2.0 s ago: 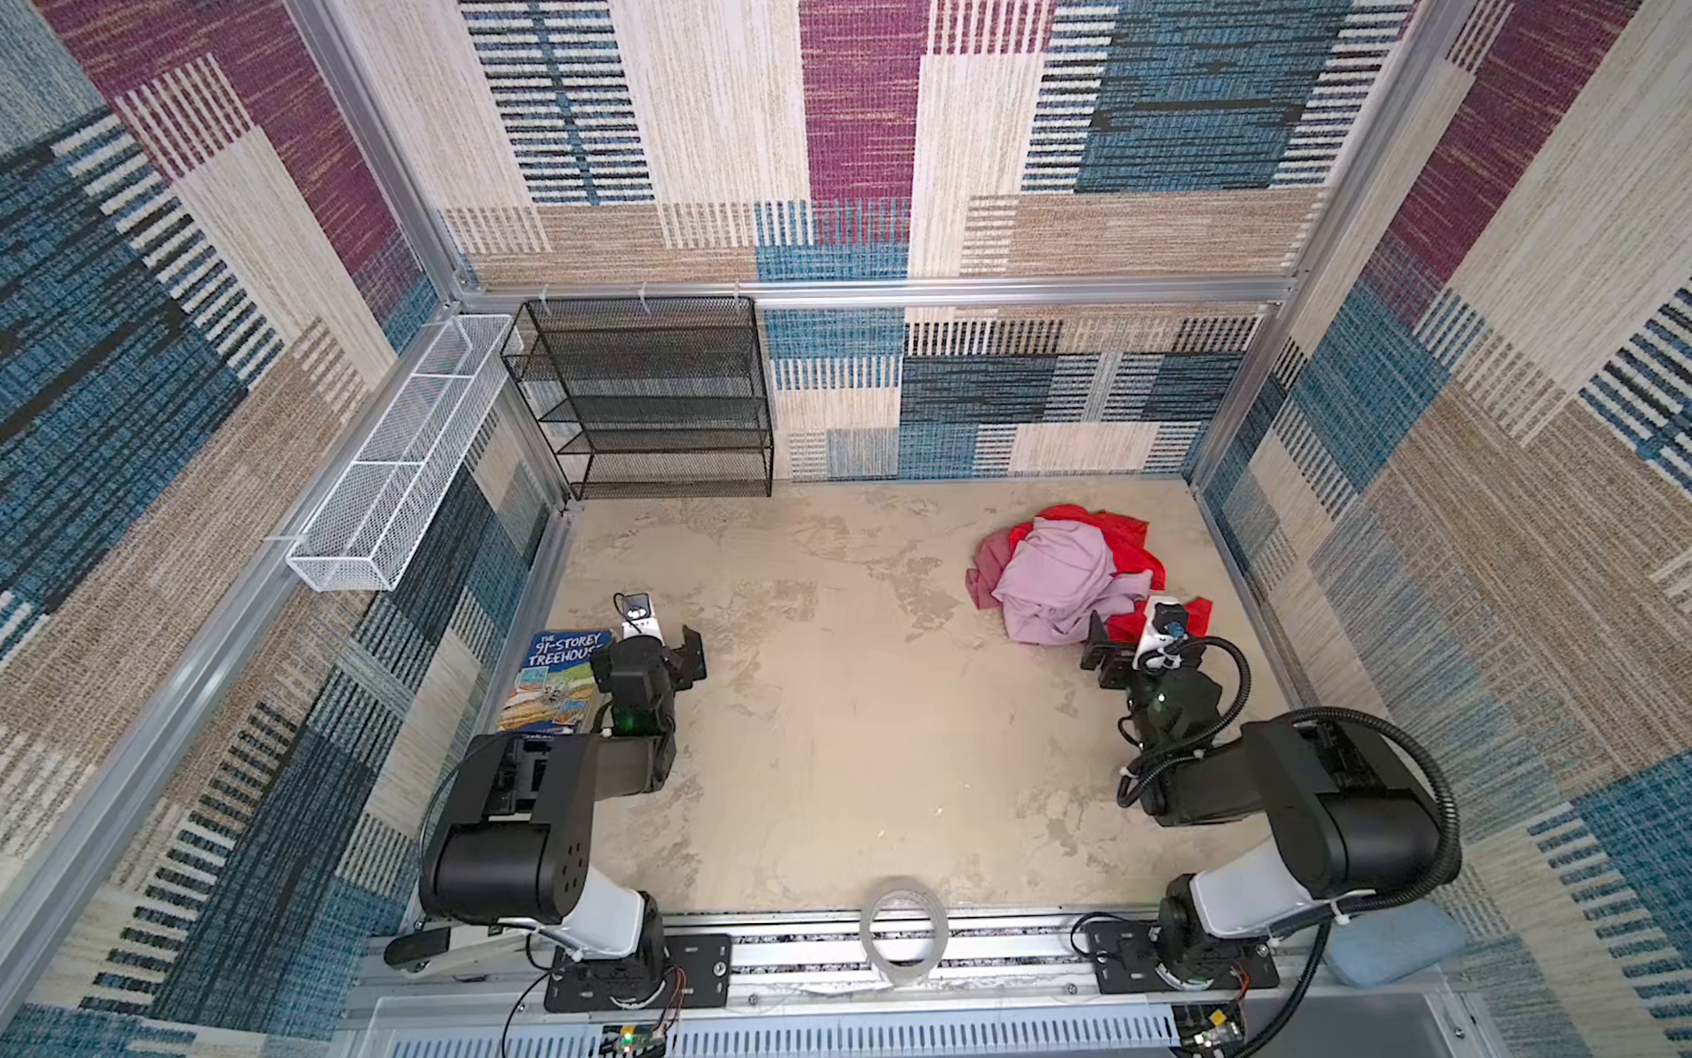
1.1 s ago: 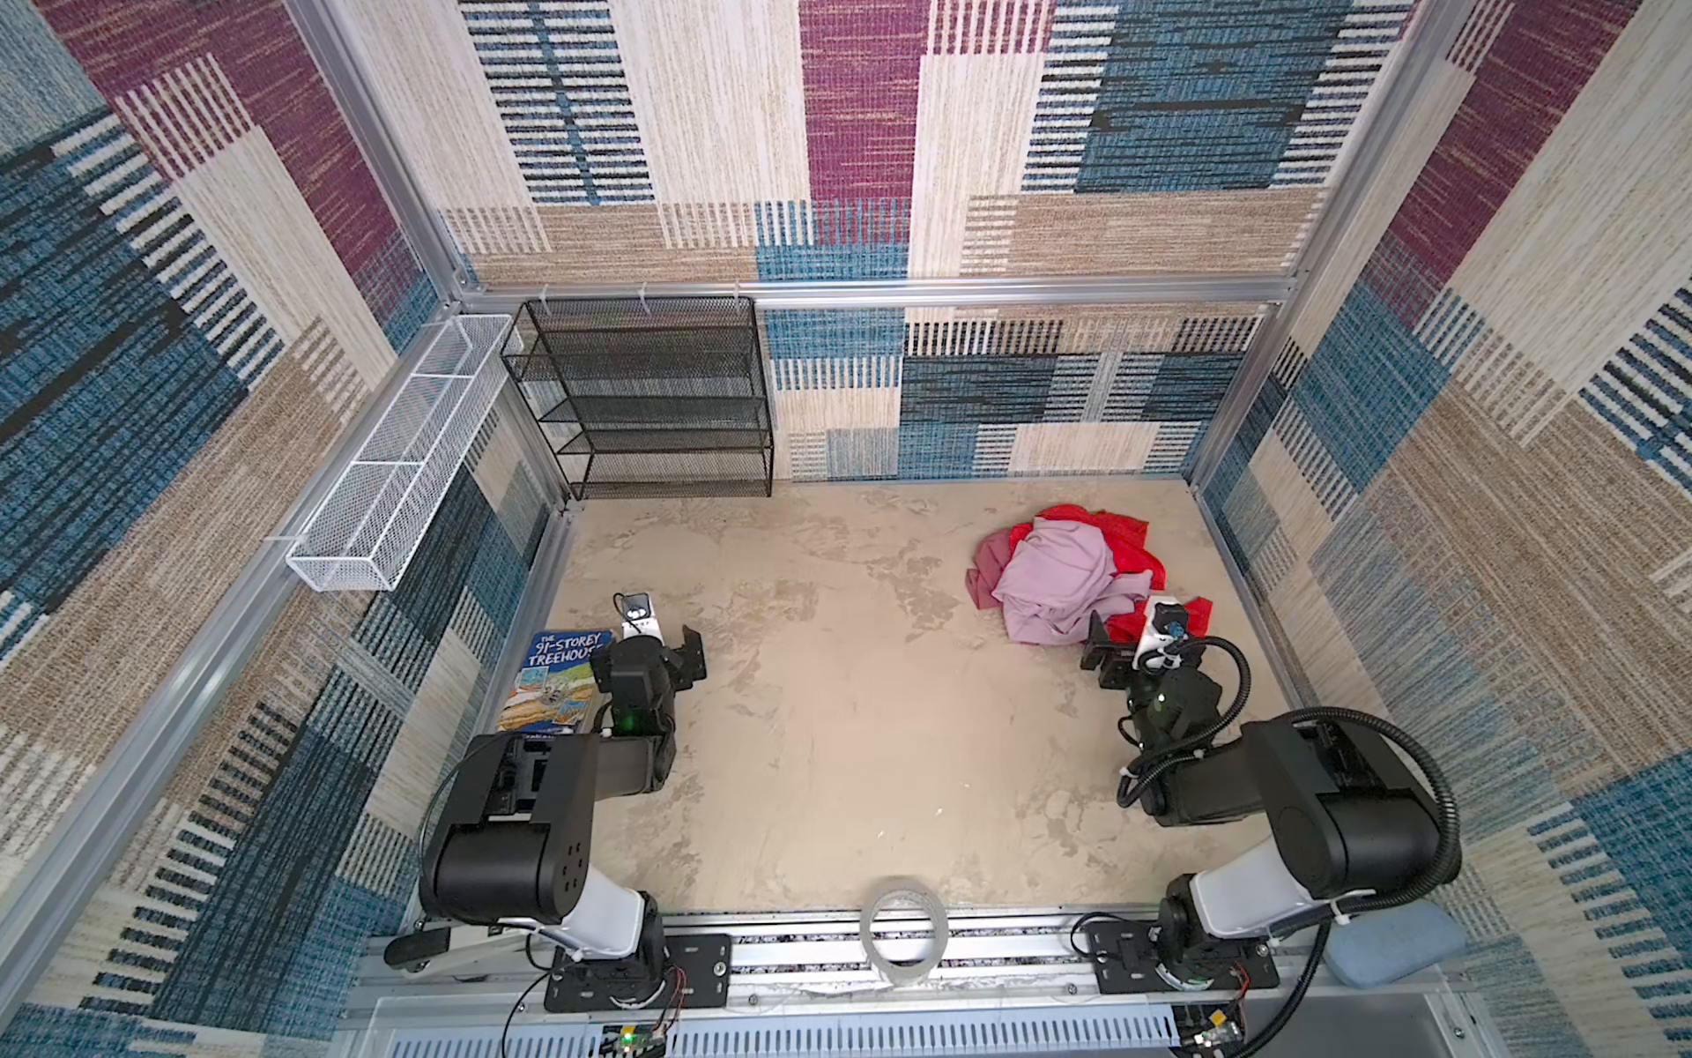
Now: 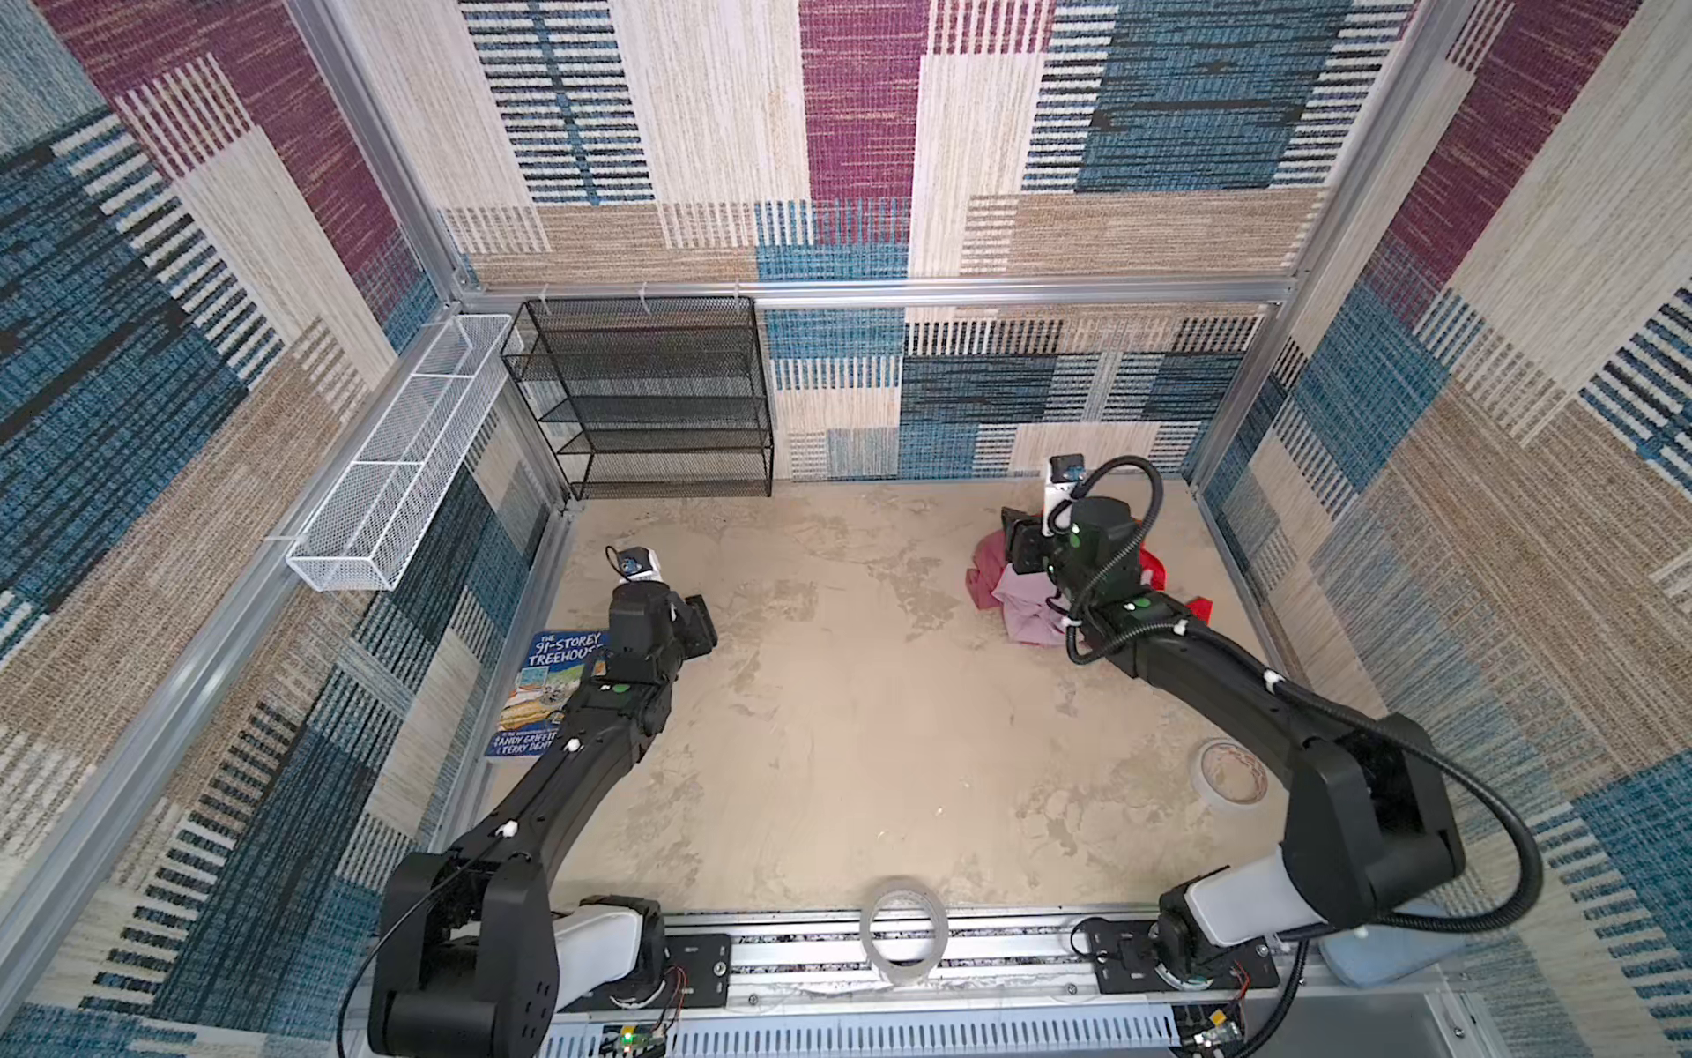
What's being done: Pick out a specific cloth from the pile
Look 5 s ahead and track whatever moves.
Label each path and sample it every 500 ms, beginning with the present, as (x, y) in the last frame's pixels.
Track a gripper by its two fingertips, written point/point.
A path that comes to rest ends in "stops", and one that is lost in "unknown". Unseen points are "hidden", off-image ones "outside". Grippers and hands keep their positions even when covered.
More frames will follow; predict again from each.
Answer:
dusty pink cloth: (1015, 563) (1015, 563) (1015, 563) (1015, 563) (1014, 563) (1010, 561) (1007, 551) (1015, 526) (1022, 488) (1023, 466) (1030, 454)
lilac cloth: (1063, 579) (1063, 579) (1063, 579) (1063, 579) (1063, 579) (1064, 581) (1069, 587) (1083, 591) (1092, 607) stops
robot's left gripper: (656, 613)/(700, 600) (677, 630)/(718, 617) (679, 632)/(720, 620) (682, 635)/(723, 623) (684, 635)/(724, 623) (681, 630)/(721, 619) (679, 624)/(720, 613) (675, 616)/(716, 604) (673, 604)/(714, 592) stops
robot's right gripper: (1007, 511)/(1048, 507) (958, 544)/(989, 541) (965, 543)/(996, 541) (967, 552)/(986, 548) (992, 533)/(993, 533) (1001, 509)/(1002, 509) (1034, 478)/(1035, 478) (1058, 436)/(1059, 436) (1075, 369)/(1076, 369) (1076, 346)/(1077, 346) (1077, 332)/(1078, 332)

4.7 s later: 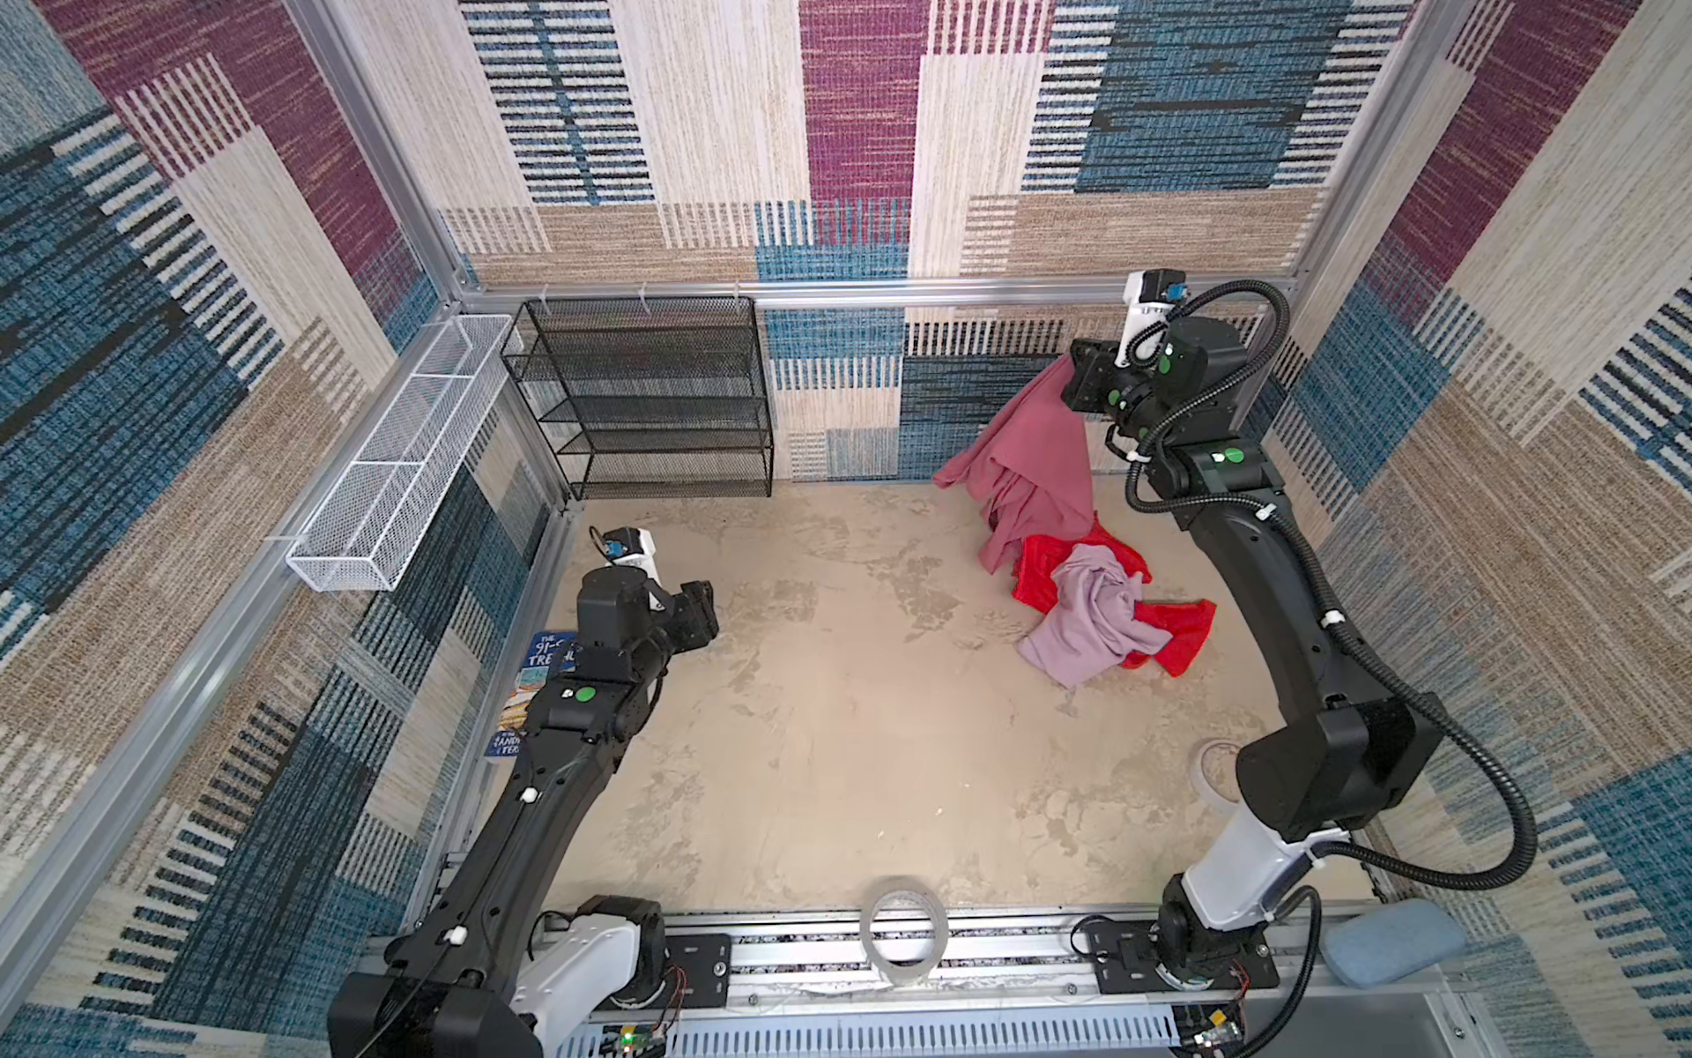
dusty pink cloth: (1026, 463) (1032, 448) (999, 465) (930, 508) (830, 560) (762, 612) (752, 641) stops
robot's left gripper: (667, 599)/(710, 587) (668, 605)/(711, 593) (673, 608)/(714, 596) (665, 623)/(706, 607) (658, 639)/(699, 623) (656, 644)/(697, 627) (662, 657)/(702, 641) (676, 671)/(714, 655) (700, 722)/(733, 709) stops
robot's right gripper: (1075, 343)/(1076, 343) (1074, 319)/(1075, 319) (1031, 333)/(1032, 333) (942, 383)/(943, 383) (819, 455)/(819, 455) (735, 523)/(736, 522) (730, 575)/(731, 574) (748, 597)/(760, 591) (808, 587)/(823, 581) (834, 591)/(849, 586) (833, 590)/(849, 586)

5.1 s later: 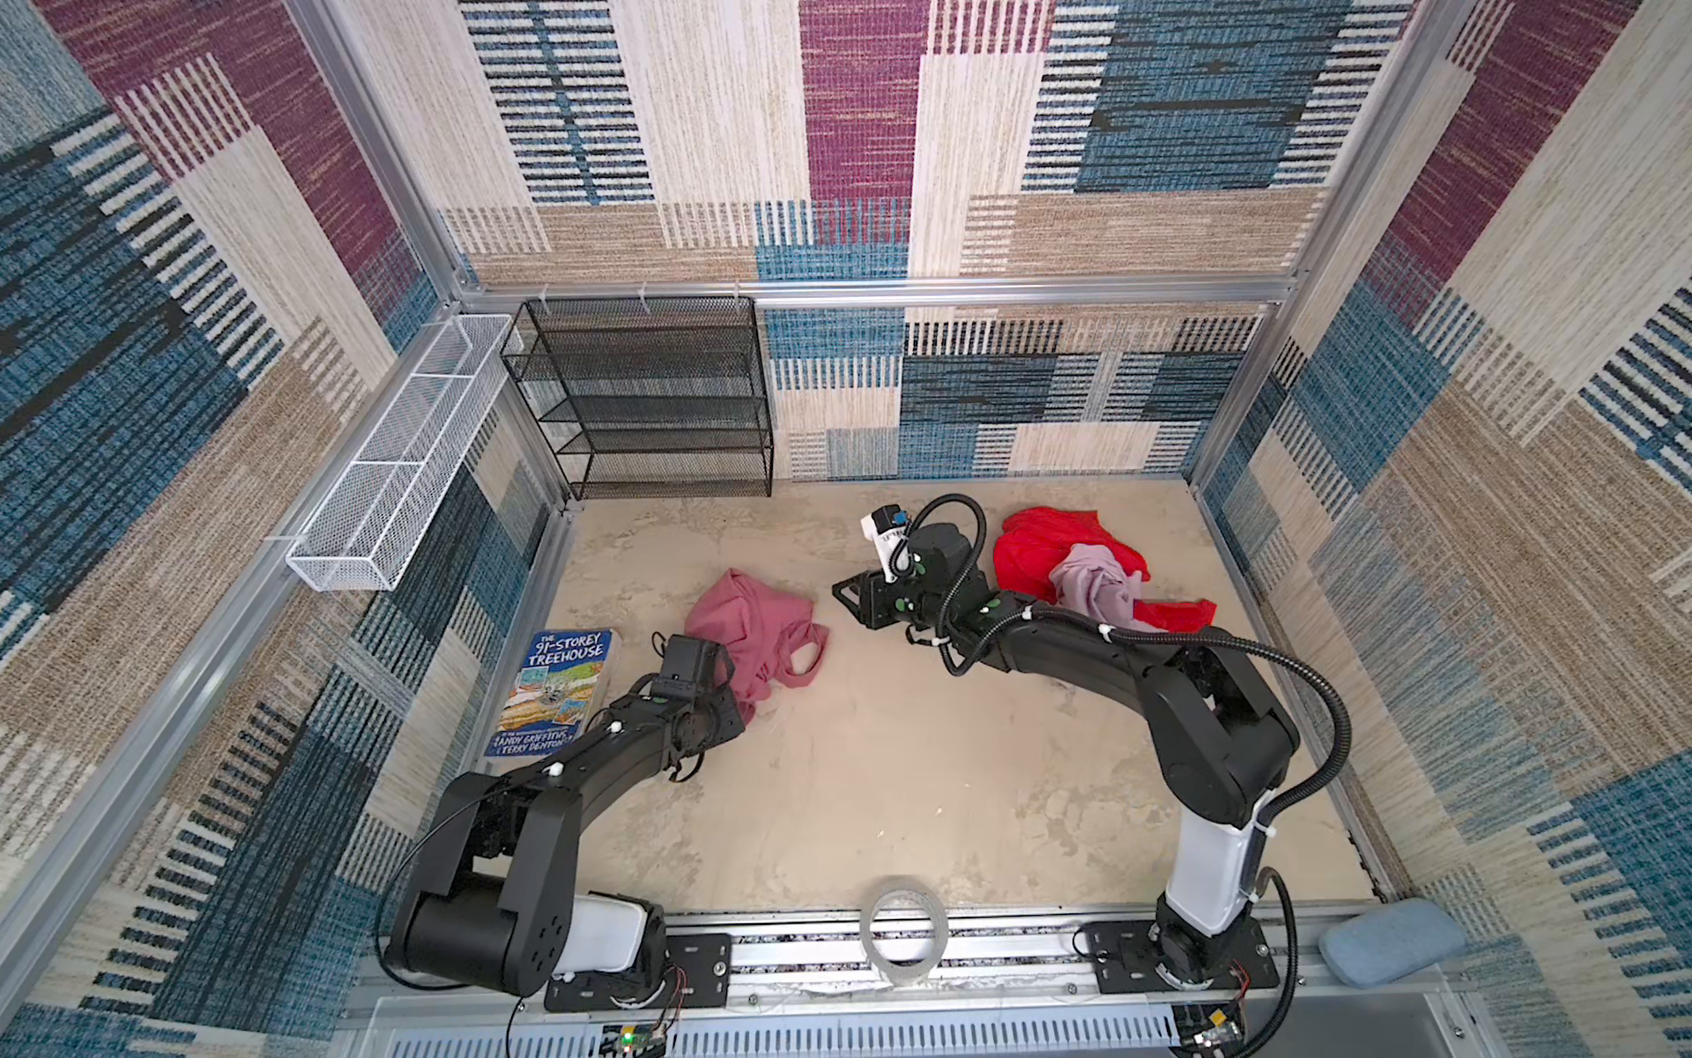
robot's left gripper: (711, 727)/(730, 719) (717, 717)/(718, 716) (689, 705)/(690, 704) (687, 664)/(688, 664) (720, 604)/(721, 603) (773, 563)/(775, 563) (800, 571)/(801, 571) (787, 570)/(808, 566) (751, 645)/(782, 639) (746, 717)/(781, 707) (761, 706)/(789, 699)
robot's right gripper: (833, 590)/(849, 586) (835, 590)/(850, 586) (835, 592)/(851, 589) (842, 597)/(857, 593) (847, 601)/(862, 597) (870, 600)/(885, 597) (888, 595)/(905, 592) stops

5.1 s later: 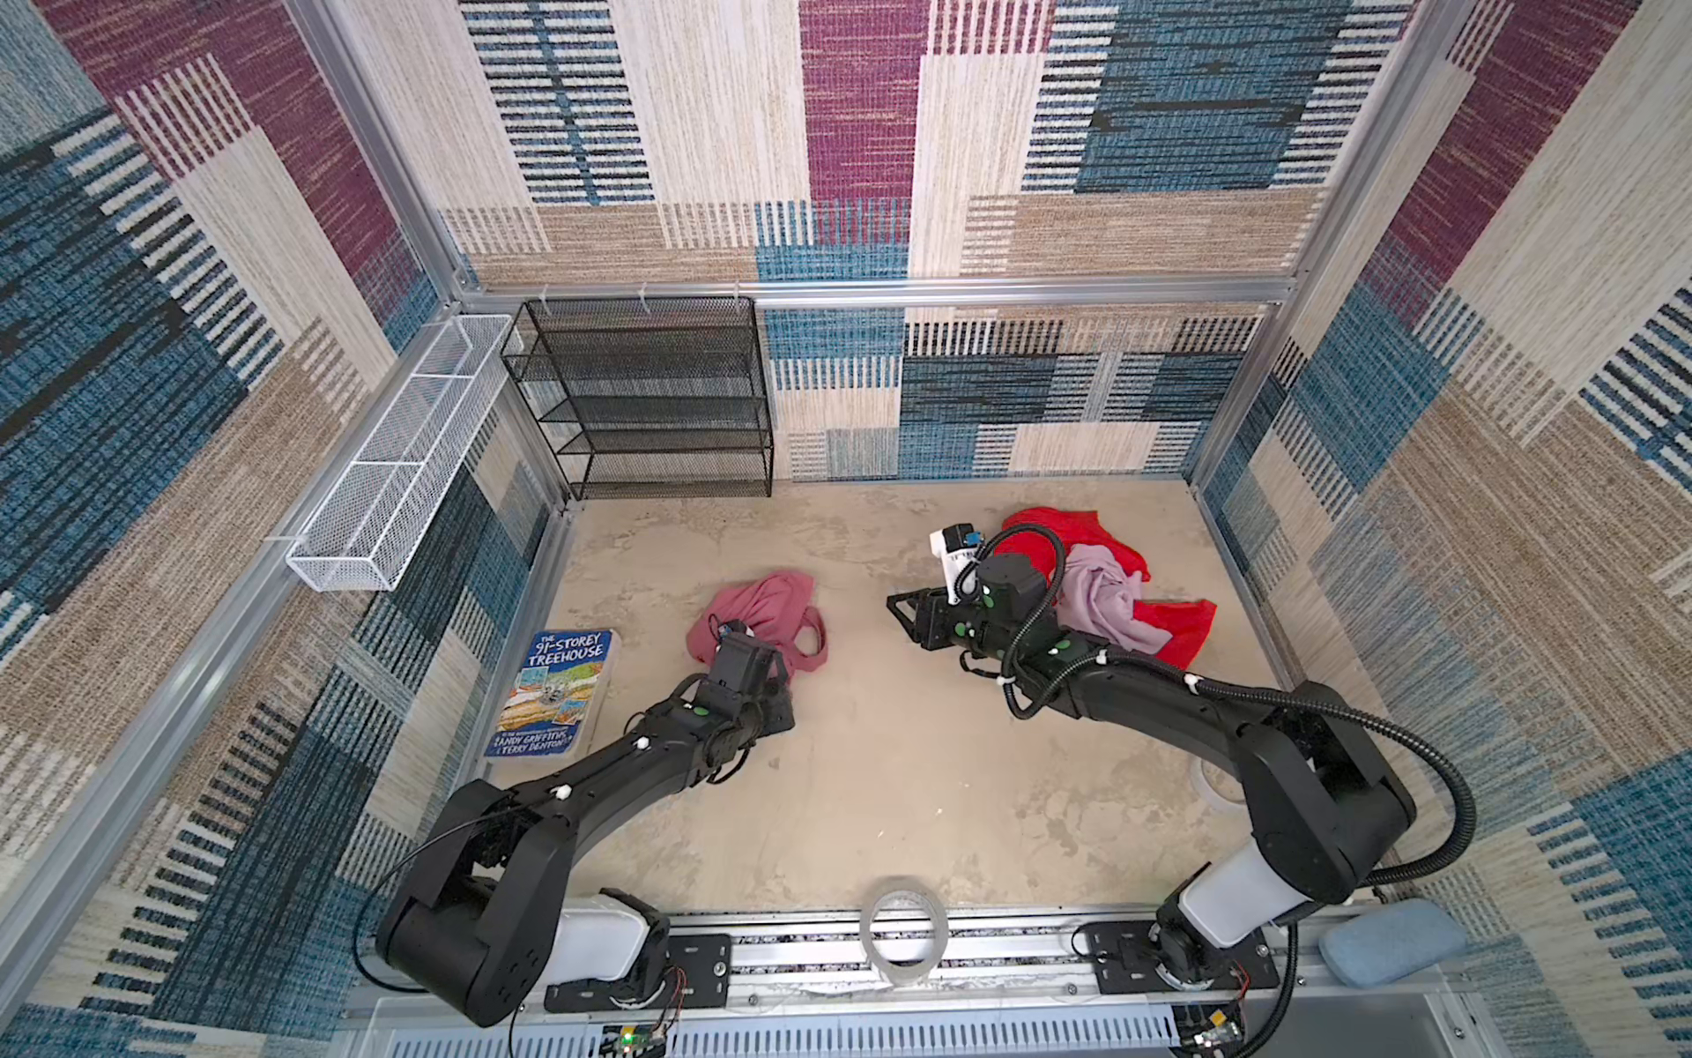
dusty pink cloth: (756, 627) (756, 627) (759, 669) stops
robot's left gripper: (762, 705)/(785, 699) (762, 700)/(764, 700) (739, 703)/(741, 703) (764, 647)/(766, 647) (806, 624)/(808, 624) (809, 648)/(815, 647) (757, 606)/(813, 598) (636, 640)/(695, 620) (617, 646)/(677, 634) (627, 650)/(686, 642) (630, 639)/(690, 632)
robot's right gripper: (888, 602)/(907, 599) (887, 601)/(906, 599) (885, 605)/(903, 602) (887, 606)/(905, 603) (895, 601)/(914, 598) (899, 604)/(920, 601) (941, 568)/(996, 565) (1087, 574)/(1157, 584) (1112, 609)/(1183, 623) (1105, 617)/(1175, 626) (1096, 614)/(1165, 619)

